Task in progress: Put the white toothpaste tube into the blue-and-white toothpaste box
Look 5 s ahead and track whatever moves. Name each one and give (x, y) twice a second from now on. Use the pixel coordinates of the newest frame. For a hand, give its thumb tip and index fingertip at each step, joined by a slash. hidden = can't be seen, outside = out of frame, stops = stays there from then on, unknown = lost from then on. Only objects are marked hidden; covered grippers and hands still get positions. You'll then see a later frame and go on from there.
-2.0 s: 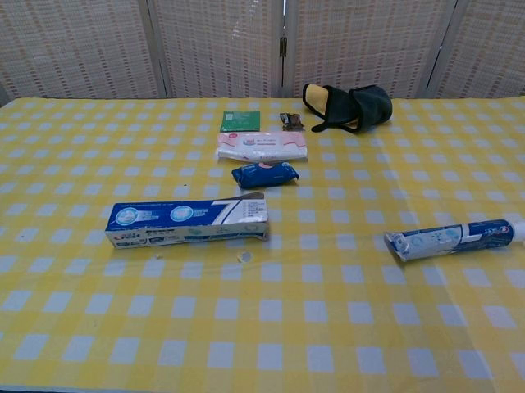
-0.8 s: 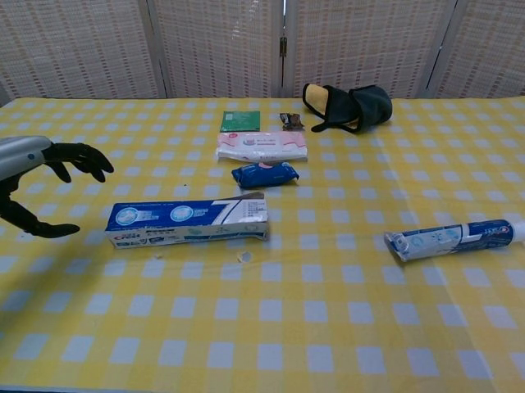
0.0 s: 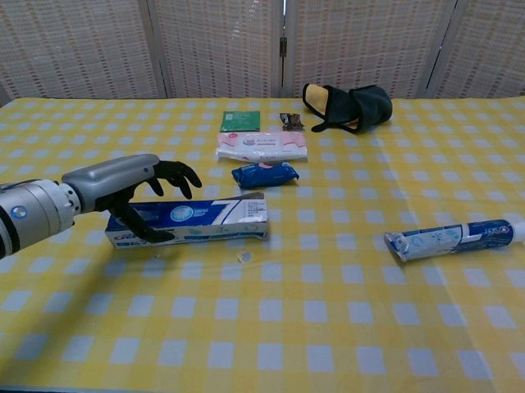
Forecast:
blue-and-white toothpaste box: (188, 222) (188, 222) (189, 219) (178, 201) (161, 192) (141, 180) (117, 165) (102, 159) (94, 156) (98, 143) (139, 145)
white-and-blue toothpaste tube: (457, 239) (457, 239) (457, 239) (457, 239) (457, 239) (457, 239) (457, 239) (454, 240) (468, 213) (494, 124) (508, 45)
left hand: (173, 237)/(200, 186) (180, 242)/(203, 201) (184, 238)/(197, 196) (175, 223)/(185, 174) (159, 215)/(169, 161) (141, 205)/(148, 151) (120, 189)/(124, 133) (106, 183)/(110, 126) (98, 180)/(101, 123) (103, 166)/(98, 108) (143, 174)/(134, 113)
right hand: outside outside outside outside (523, 221)/(484, 160) (472, 250)/(430, 205) (431, 257)/(403, 227) (420, 254)/(398, 230) (427, 212)/(413, 186) (477, 102)/(478, 59) outside

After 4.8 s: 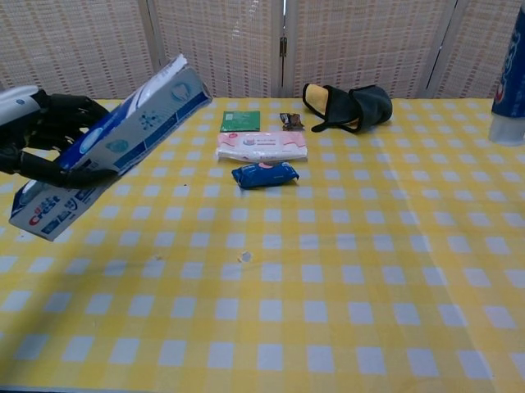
blue-and-white toothpaste box: (112, 148) (180, 140) (230, 123) (254, 130) (265, 115) (264, 95) (253, 74) (246, 60) (246, 57) (224, 32) (195, 13)
white-and-blue toothpaste tube: (517, 72) (495, 5) (425, 6) (376, 7) (368, 3) hidden hidden hidden hidden hidden hidden
left hand: (117, 174)/(111, 115) (182, 174)/(170, 111) (228, 162)/(214, 99) (250, 168)/(238, 105) (260, 153)/(246, 92) (260, 134)/(242, 74) (251, 110)/(228, 54) (245, 94)/(220, 39) (246, 91)/(222, 36) (231, 51)/(203, 15) (206, 22)/(174, 0)
right hand: outside outside outside (402, 0)/(394, 0) (390, 0)/(383, 0) (370, 0)/(363, 0) (346, 0)/(339, 0) (329, 0)/(323, 0) (332, 0)/(312, 0) (337, 0)/(303, 0) (357, 0)/(318, 0)

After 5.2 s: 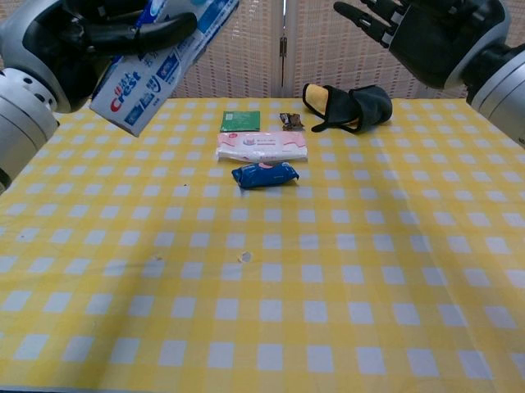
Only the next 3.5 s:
blue-and-white toothpaste box: (185, 11) (166, 29) (152, 89) (139, 179) (115, 242) (115, 271) stops
left hand: (196, 20)/(165, 0) (174, 38)/(148, 0) (149, 105)/(134, 52) (138, 200)/(136, 142) (117, 259)/(125, 207) (116, 289)/(136, 236) (117, 291)/(149, 218) (104, 277)/(136, 184)
right hand: (372, 0)/(330, 0) (423, 2)/(404, 0) (523, 20)/(506, 12) outside outside outside outside outside

